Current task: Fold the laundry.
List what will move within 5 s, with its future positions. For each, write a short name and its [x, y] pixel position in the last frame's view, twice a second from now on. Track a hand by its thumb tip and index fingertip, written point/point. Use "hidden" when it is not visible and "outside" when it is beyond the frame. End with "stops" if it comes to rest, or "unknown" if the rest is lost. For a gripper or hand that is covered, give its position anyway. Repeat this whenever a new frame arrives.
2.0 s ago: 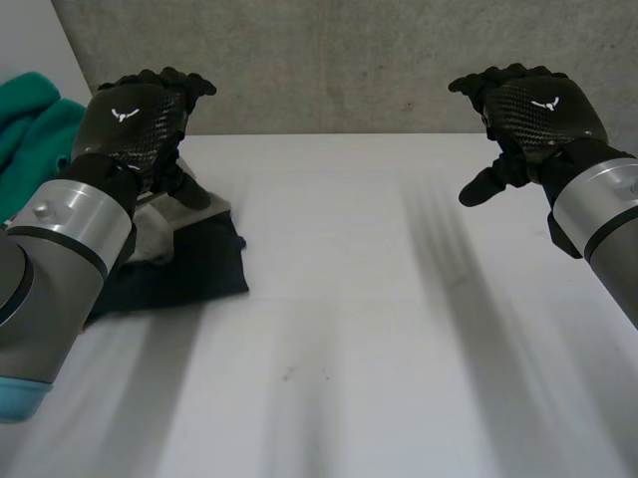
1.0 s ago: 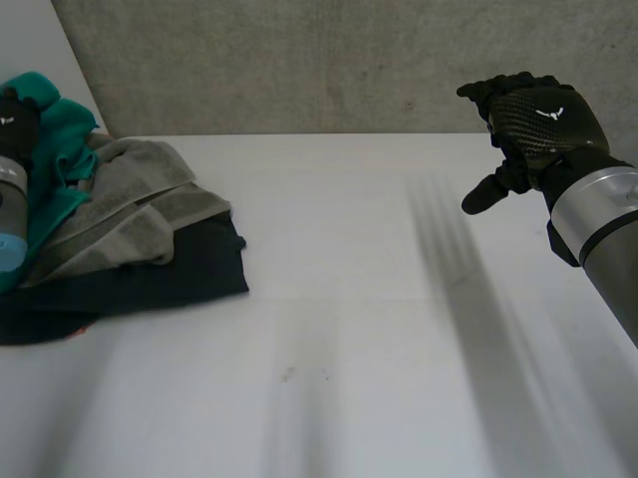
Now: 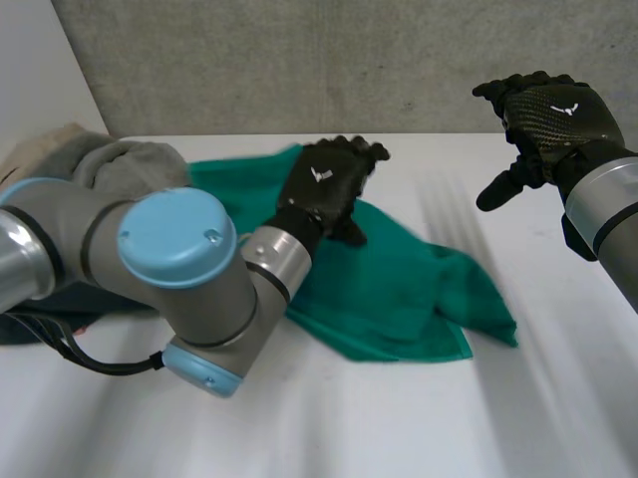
green towel: [354, 264] [358, 263] [362, 262] [365, 256] [369, 245] [402, 252] [393, 283] [379, 291] [380, 241] [378, 74] [374, 247]
left robot hand: [361, 242]/[386, 155] [314, 232]/[337, 168] [267, 223]/[288, 180] [242, 229]/[265, 190] [249, 260]/[279, 197] [264, 235]/[279, 195] [253, 259]/[273, 210] [263, 280]/[286, 224] [254, 267]/[279, 211] outside [265, 302]/[289, 239]
right robot hand: [481, 204]/[475, 92] [457, 280]/[442, 185] [432, 357]/[409, 278] [427, 366]/[398, 303] [449, 276]/[422, 225] [482, 244]/[452, 199] [503, 280]/[481, 256] [496, 310]/[473, 256] [471, 307]/[454, 274] outside [520, 273]/[502, 251]

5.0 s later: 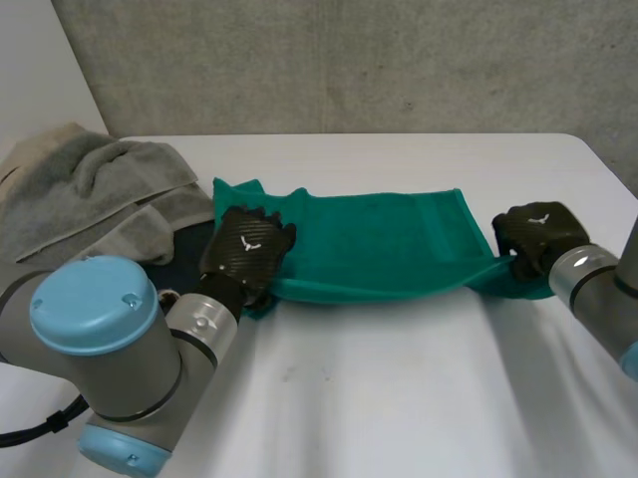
green towel: [374, 247] [376, 252] [383, 256] [398, 258] [414, 261] [419, 92] [389, 263] [424, 297] [419, 265] [424, 268] [424, 267]
left robot hand: [265, 302]/[289, 239] [251, 318]/[267, 261] [241, 310]/[254, 260] [239, 265]/[252, 224] [237, 221]/[251, 189] [221, 95]/[239, 50] [244, 337]/[274, 299] [274, 304]/[292, 274] [294, 214]/[314, 181] [293, 213]/[319, 154] [274, 261]/[306, 165]
right robot hand: [520, 273]/[502, 251] [539, 265]/[524, 243] [557, 252]/[541, 230] [574, 230]/[552, 207] [590, 207]/[563, 184] [603, 70]/[592, 30] [568, 319]/[548, 295] [603, 291]/[580, 265] [560, 214]/[546, 179] [591, 228]/[574, 174] [612, 302]/[590, 264]

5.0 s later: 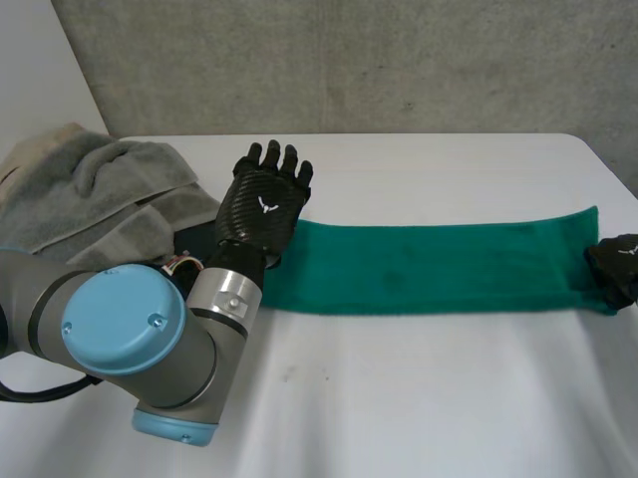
green towel: [424, 267] [469, 277] [381, 275] [379, 275] [378, 276] [377, 276] [375, 273] [365, 281] [365, 280] [365, 278] [366, 283]
left robot hand: [274, 261]/[306, 165] [255, 259]/[288, 156] [227, 239]/[250, 144] [233, 268]/[256, 171] [239, 296]/[262, 198] [244, 325]/[268, 224] [214, 279]/[228, 172] [219, 239]/[240, 147] [309, 284]/[332, 208] [267, 269]/[280, 200] [272, 263]/[289, 186]
right robot hand: [612, 302]/[590, 264] [636, 279]/[620, 263] [299, 304]/[278, 271] [335, 289]/[311, 257] [371, 275]/[345, 243] [407, 261]/[378, 229] [344, 207]/[321, 177] [372, 262]/[324, 176] [441, 331]/[410, 279] [461, 321]/[431, 276] [426, 321]/[399, 280]

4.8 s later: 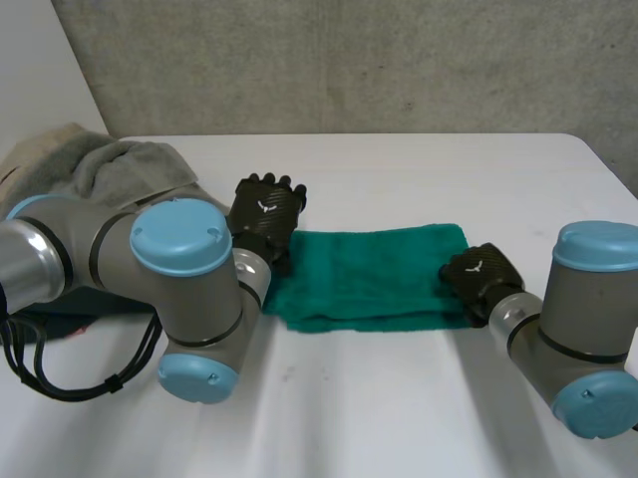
green towel: [369, 280] [362, 288] [362, 294] [360, 298] [357, 301] [356, 300] [434, 254] [543, 211] [590, 205] [590, 210] [590, 210]
left robot hand: [285, 269]/[302, 191] [252, 255]/[269, 179] [307, 272]/[326, 189] [323, 321]/[342, 243] [310, 275]/[333, 184] [319, 296]/[350, 198] [322, 289]/[355, 188] [329, 276]/[361, 176] [335, 276]/[367, 176] [247, 206]/[262, 104] [138, 184]/[144, 121]
right robot hand: [473, 320]/[444, 276] [356, 323]/[331, 285] [383, 306]/[359, 243] [421, 311]/[389, 237] [435, 294]/[412, 215] [391, 341]/[378, 280] [468, 260]/[461, 216] [581, 196]/[582, 161] outside [515, 184]/[482, 92] [502, 259]/[458, 171]

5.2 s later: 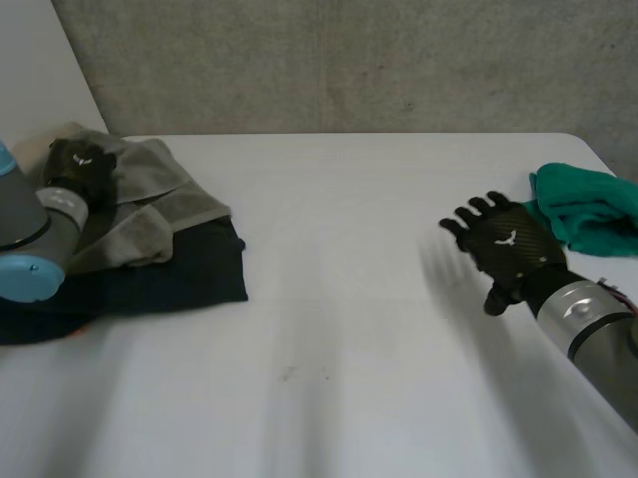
gray towel: [112, 209] [259, 199] [355, 292] [374, 311] [407, 321] [424, 327] [424, 327] [424, 327] [424, 327] [424, 327] [431, 309]
dark navy garment: [118, 249] [118, 249] [118, 249] [118, 249] [118, 249] [118, 249] [116, 248] [78, 197] [100, 251] stops
left robot hand: [106, 201]/[113, 164] [354, 174]/[366, 119] [264, 230]/[290, 139] [215, 279]/[238, 222] [299, 287]/[331, 207] [227, 289]/[247, 232] [204, 289]/[216, 261] [5, 134]/[5, 95] [98, 164]/[99, 102] [342, 327]/[388, 252] [329, 264]/[357, 209]
right robot hand: [492, 309]/[442, 223] [545, 264]/[520, 165] [494, 301]/[450, 206] [467, 348]/[415, 263] [493, 322]/[449, 234] [504, 310]/[463, 219] [503, 315]/[462, 224] [499, 317]/[458, 226] [504, 309]/[463, 217] [540, 350]/[480, 263] [548, 294]/[520, 254]

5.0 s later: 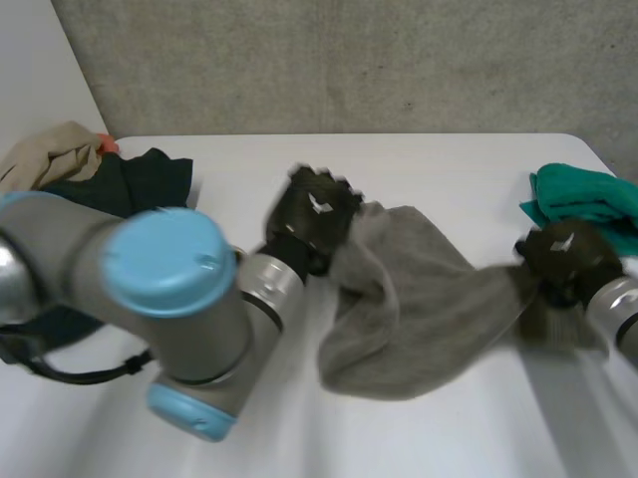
gray towel: [431, 309] [394, 309] [364, 281] [359, 281] [363, 281] [379, 274] [379, 280] [382, 250] [378, 169] [370, 70] [379, 221]
left robot hand: [329, 264]/[357, 209] [199, 231]/[227, 179] [215, 199]/[230, 124] [228, 347]/[260, 271] [239, 347]/[270, 280] [252, 328]/[280, 269] [244, 311]/[269, 259] [186, 244]/[216, 186] [162, 163]/[187, 106] [183, 95]/[194, 49] [188, 278]/[215, 232]
right robot hand: [548, 294]/[520, 254] [578, 235]/[540, 197] [500, 218]/[471, 145] [533, 250]/[493, 196] [534, 234]/[506, 203] [555, 212]/[528, 179] [557, 238]/[528, 203] outside outside [578, 88]/[556, 45] [605, 274]/[563, 236]

